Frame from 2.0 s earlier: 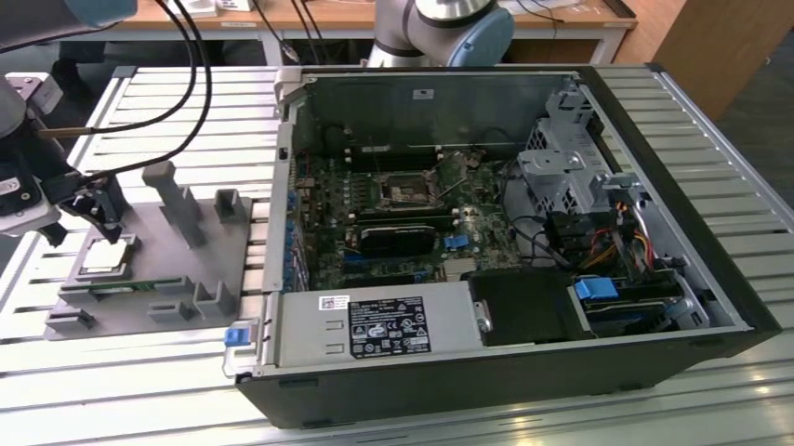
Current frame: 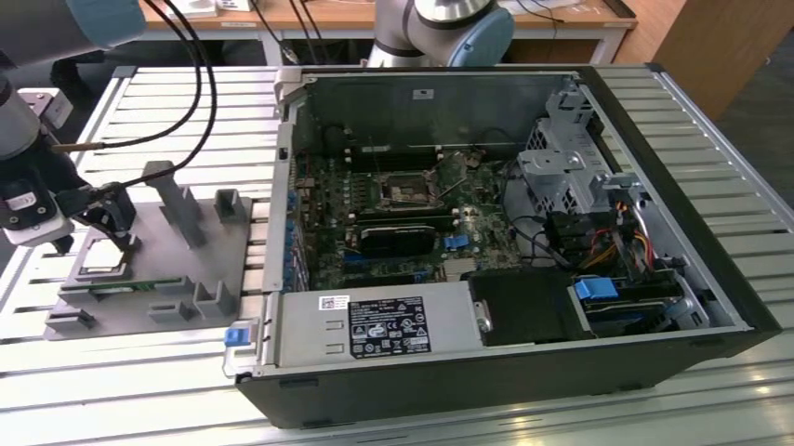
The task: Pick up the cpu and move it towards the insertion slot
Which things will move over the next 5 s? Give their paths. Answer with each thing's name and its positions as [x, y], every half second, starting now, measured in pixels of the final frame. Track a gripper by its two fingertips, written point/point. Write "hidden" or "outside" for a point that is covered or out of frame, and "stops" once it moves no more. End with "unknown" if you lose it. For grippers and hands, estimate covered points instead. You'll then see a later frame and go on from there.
gripper: [121, 245]/[71, 247] [125, 247]/[70, 249] [127, 249]/[73, 252] [128, 251]/[75, 254] [130, 253]/[77, 255] [128, 254]/[81, 256] stops

